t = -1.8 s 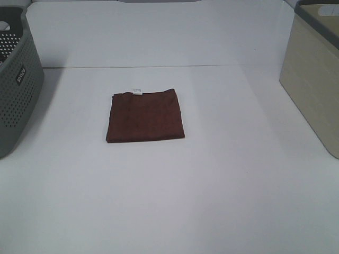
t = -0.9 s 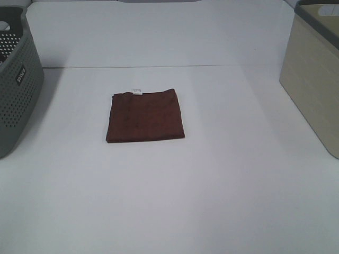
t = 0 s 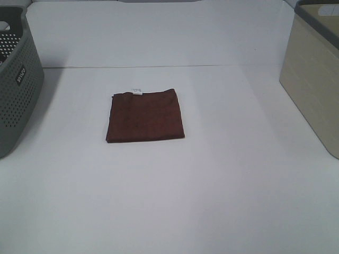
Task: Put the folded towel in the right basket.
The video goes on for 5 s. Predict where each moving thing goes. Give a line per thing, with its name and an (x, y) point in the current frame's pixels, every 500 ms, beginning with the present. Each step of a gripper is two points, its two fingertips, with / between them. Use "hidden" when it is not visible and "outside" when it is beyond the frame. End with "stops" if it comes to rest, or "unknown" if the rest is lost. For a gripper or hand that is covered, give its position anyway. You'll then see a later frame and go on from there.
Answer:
black robot gripper: outside outside outside outside outside outside outside outside outside (185, 100)/(218, 100) (171, 102)/(195, 117)

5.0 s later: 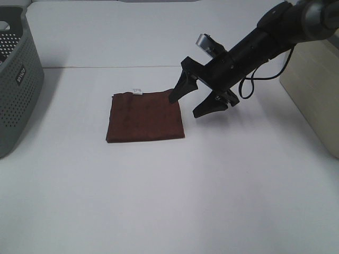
folded brown towel: (145, 116) (136, 116) (127, 116) (118, 117) (132, 101) (166, 64) (213, 38) (262, 12) (297, 14) (329, 23) hidden
black robot gripper: (171, 102)/(195, 117) (150, 106)/(175, 118) (133, 111)/(156, 119) (140, 116)/(142, 118) (138, 74)/(140, 76) (170, 35)/(172, 38) outside outside outside outside outside

